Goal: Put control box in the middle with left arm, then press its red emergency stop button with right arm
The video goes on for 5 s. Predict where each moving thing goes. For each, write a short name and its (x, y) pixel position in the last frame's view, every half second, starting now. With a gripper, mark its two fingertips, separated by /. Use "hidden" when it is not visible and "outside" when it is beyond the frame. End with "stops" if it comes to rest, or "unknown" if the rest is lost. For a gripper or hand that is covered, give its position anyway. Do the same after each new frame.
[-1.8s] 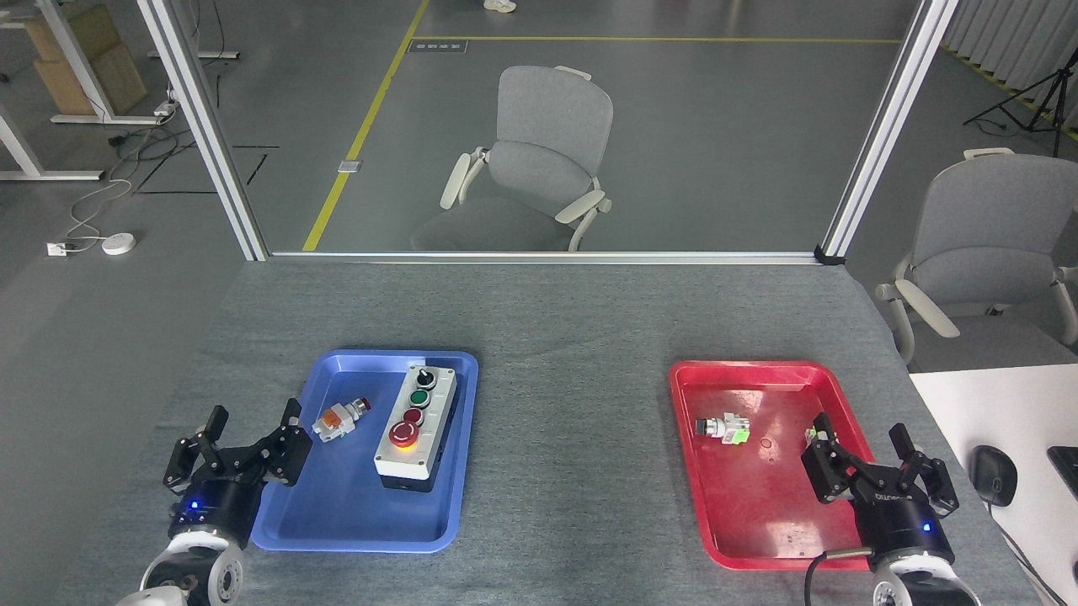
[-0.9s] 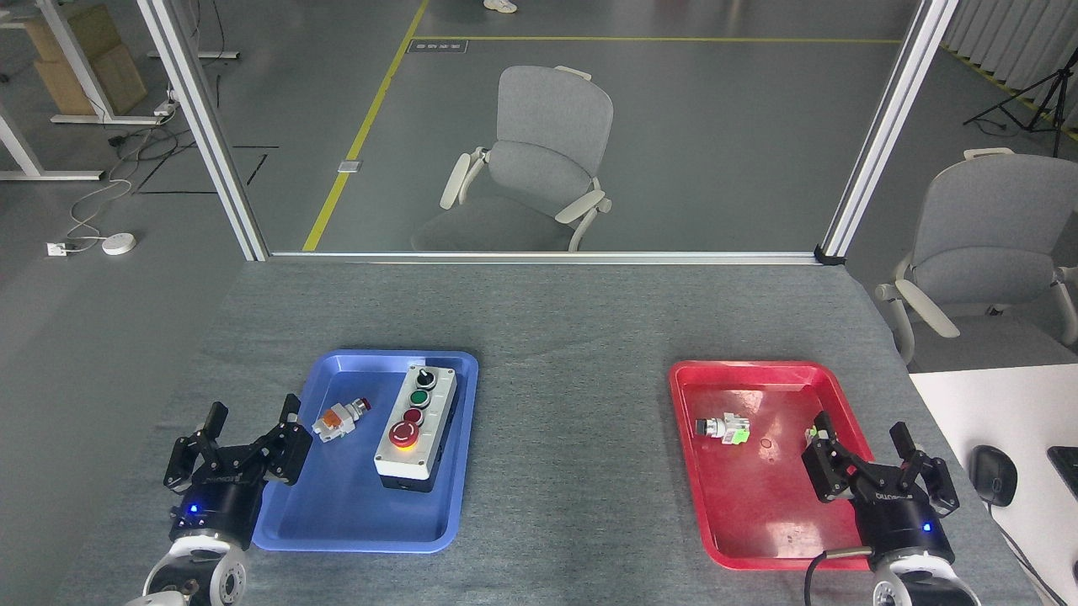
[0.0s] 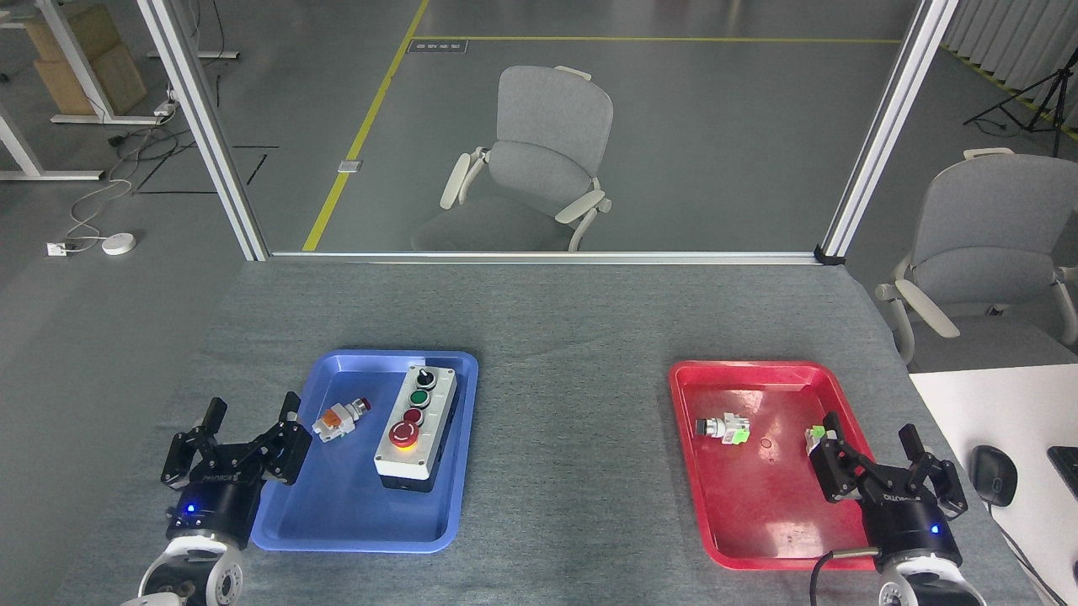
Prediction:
robot's left gripper: (219, 400)/(286, 393) (221, 399)/(288, 393) (222, 401)/(289, 395) (224, 403)/(291, 396) (226, 404)/(293, 398) (227, 405)/(293, 398) (227, 402)/(294, 395) (231, 402)/(298, 397) (240, 413)/(305, 411) (280, 423)/(351, 433) (358, 442)/(423, 454)

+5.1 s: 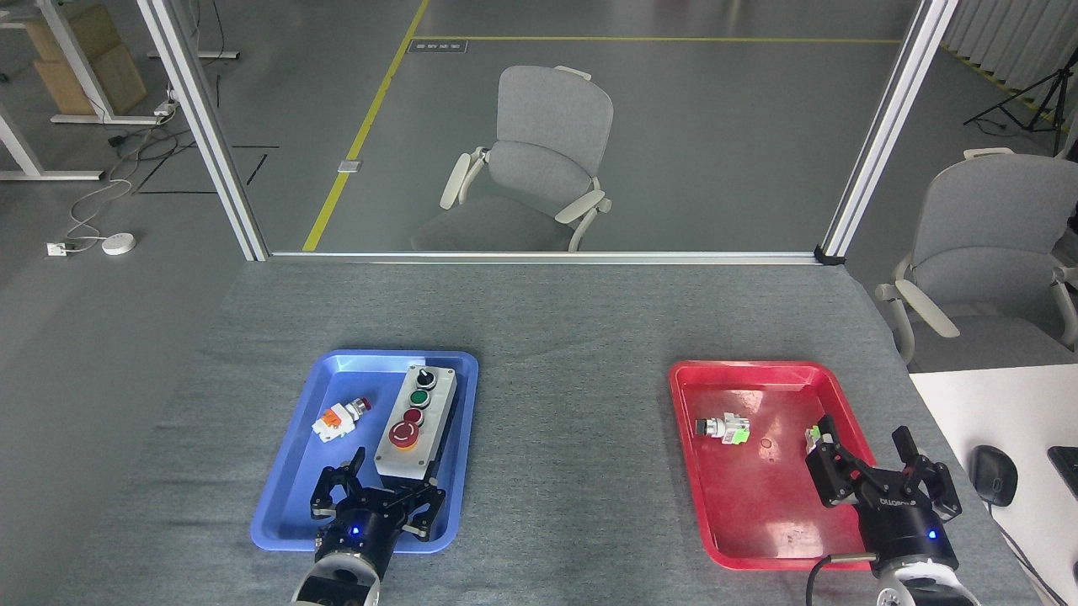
white control box with buttons: (416, 426) (416, 426) (419, 425) (426, 419) (432, 367) (519, 382) (569, 425) (584, 456) (573, 461) stops
robot's left gripper: (363, 451)/(427, 461) (374, 443)/(436, 452) (380, 427)/(440, 435) (409, 443)/(434, 446) (425, 398)/(425, 398) (514, 409)/(514, 409) (571, 459)/(571, 459) (541, 475)/(598, 499) (445, 484)/(503, 512) (305, 476)/(368, 496) (268, 423)/(334, 428)
robot's right gripper: (893, 429)/(825, 420) (891, 427)/(823, 419) (889, 427)/(821, 421) (891, 428)/(823, 421) (891, 427)/(824, 420) (892, 426)/(825, 419) (893, 426)/(825, 419) (893, 426)/(825, 420) (895, 420)/(825, 420) (905, 415)/(837, 417) (812, 406)/(812, 406)

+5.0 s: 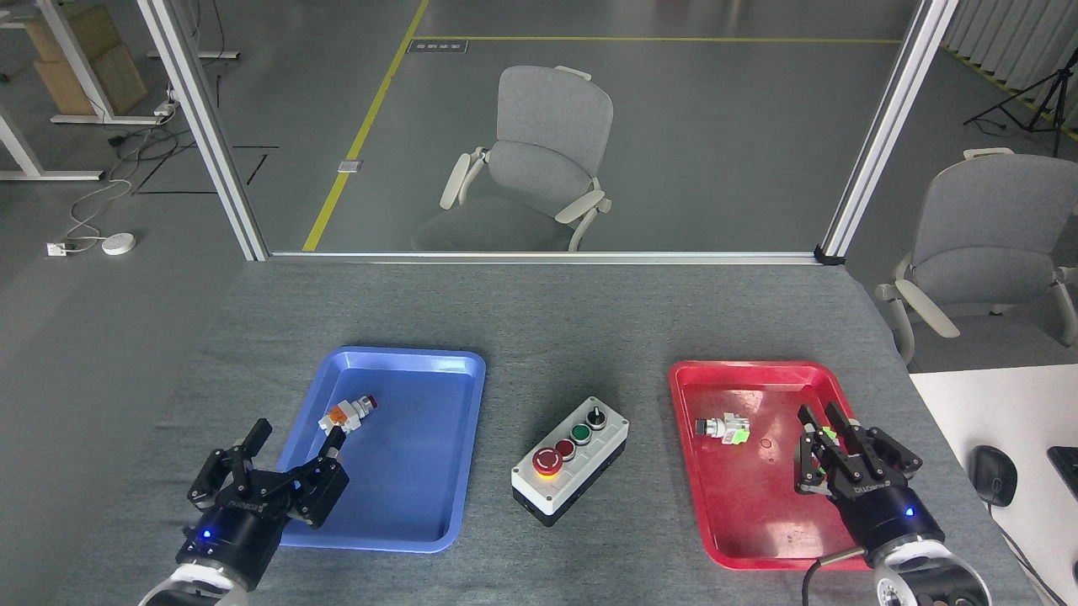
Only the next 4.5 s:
robot's left gripper: (267, 423)/(333, 429) (280, 387)/(346, 391) (288, 404)/(353, 407) (300, 413)/(364, 420) (317, 432)/(379, 437) (312, 422)/(375, 428) (304, 400)/(368, 401) (303, 402)/(370, 410) (305, 430)/(373, 439) (313, 427)/(380, 431)
robot's right gripper: (818, 408)/(818, 408) (691, 381)/(691, 381) (582, 380)/(582, 380) (546, 424)/(546, 424) (537, 453)/(537, 453) (543, 453)/(543, 453) (578, 401)/(514, 411) (682, 358)/(611, 358) (786, 384)/(719, 384) (850, 415)/(783, 413)

